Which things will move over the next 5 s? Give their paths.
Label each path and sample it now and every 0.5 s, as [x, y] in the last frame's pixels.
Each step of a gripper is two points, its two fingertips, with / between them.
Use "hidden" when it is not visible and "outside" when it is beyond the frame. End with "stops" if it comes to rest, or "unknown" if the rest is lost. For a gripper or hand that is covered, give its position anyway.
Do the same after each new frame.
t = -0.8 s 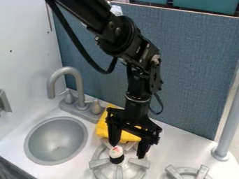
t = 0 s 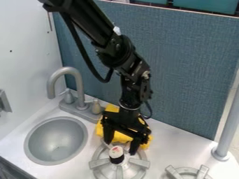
toy sushi roll: [117, 155] [117, 155] [117, 155] [117, 155] [118, 155] [117, 153] [101, 152] [78, 158] [68, 166] [67, 170] [67, 175]
black robot gripper: [108, 144]/[132, 155] [108, 147]/[131, 155] [107, 148]/[130, 155] [107, 148]/[130, 155] [108, 152]/[130, 158] [108, 151]/[125, 157] [93, 149]/[108, 155] [71, 155]/[84, 162] [61, 163]/[75, 170] [61, 167]/[77, 174] [60, 171]/[80, 178]

